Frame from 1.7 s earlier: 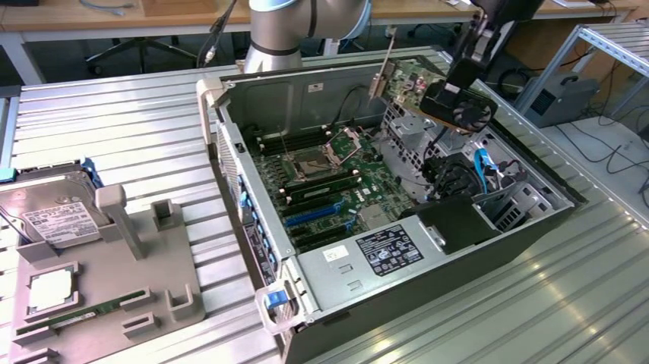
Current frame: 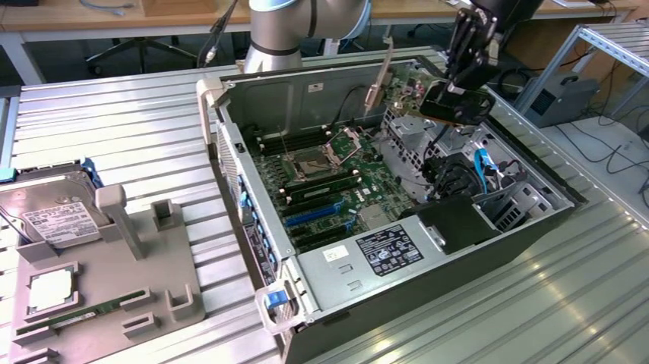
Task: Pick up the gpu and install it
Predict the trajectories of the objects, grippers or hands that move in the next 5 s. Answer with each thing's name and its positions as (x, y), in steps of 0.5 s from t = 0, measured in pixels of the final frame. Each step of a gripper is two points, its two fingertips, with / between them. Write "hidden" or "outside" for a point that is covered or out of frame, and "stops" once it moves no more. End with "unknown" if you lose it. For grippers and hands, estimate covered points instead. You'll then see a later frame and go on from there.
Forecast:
green graphics card with black fan: (430, 94) (429, 95) (428, 96) (427, 97) (426, 98) (425, 99) (424, 101) (421, 104) (414, 109) (405, 114) (397, 120)
gripper: (445, 91)/(447, 100) (444, 91)/(447, 100) (443, 91)/(447, 100) (442, 92)/(447, 100) (441, 92)/(448, 101) (441, 93)/(448, 101) (439, 95)/(446, 104) (436, 98)/(443, 107) (431, 103)/(437, 111) (422, 108)/(429, 117) (413, 114)/(419, 123)

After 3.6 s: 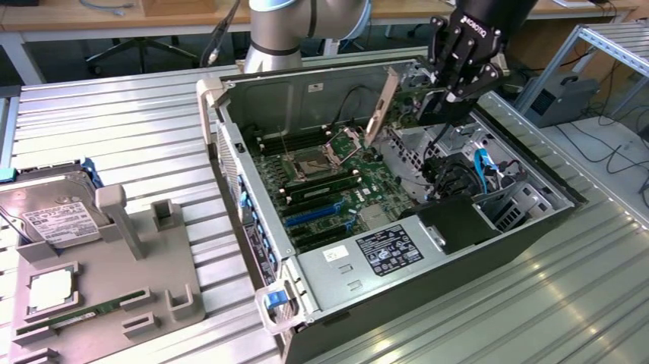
green graphics card with black fan: (421, 104) (412, 110) (404, 115) (395, 121) (387, 126) (381, 130) (378, 132) (374, 134) (371, 137) (366, 142) (362, 149)
gripper: (435, 99)/(442, 108) (429, 103)/(436, 112) (420, 110)/(427, 119) (411, 116)/(417, 124) (400, 119)/(406, 128) (387, 117)/(393, 126) (385, 119)/(391, 128) (383, 122)/(389, 131) (381, 128)/(387, 137) (378, 132)/(384, 141) (374, 141)/(379, 150)

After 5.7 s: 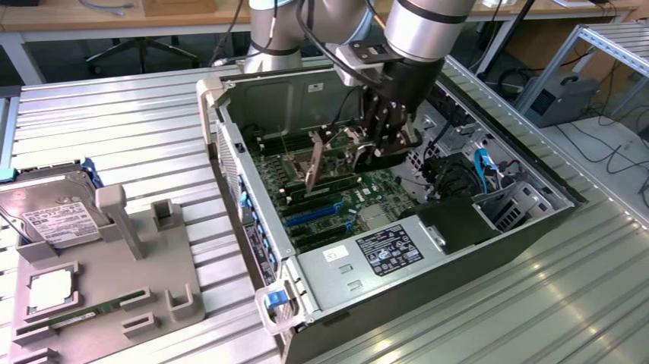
green graphics card with black fan: (357, 158) (353, 162) (350, 166) (346, 171) (343, 173) (340, 175) (338, 177) (335, 180) (333, 182) (331, 185) (328, 187)
gripper: (369, 150)/(374, 158) (363, 154)/(368, 163) (359, 157)/(364, 166) (357, 161)/(362, 170) (354, 163)/(359, 172) (350, 165)/(356, 173) (348, 166)/(353, 175) (346, 167)/(351, 176) (343, 170)/(349, 179) (339, 175)/(344, 183) (338, 176)/(343, 185)

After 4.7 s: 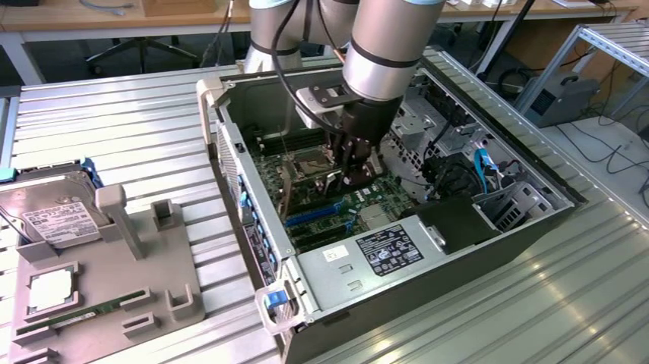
green graphics card with black fan: (330, 186) (327, 188) (325, 190) (323, 192) (321, 194) (320, 195) (318, 195) (317, 195) (316, 195) stops
gripper: (338, 175)/(344, 184) (336, 178)/(342, 187) (334, 180)/(339, 189) (332, 181)/(337, 190) (328, 184)/(333, 193) (328, 184)/(333, 193) (325, 185)/(331, 194) (325, 184)/(330, 193) (324, 185)/(329, 194) stops

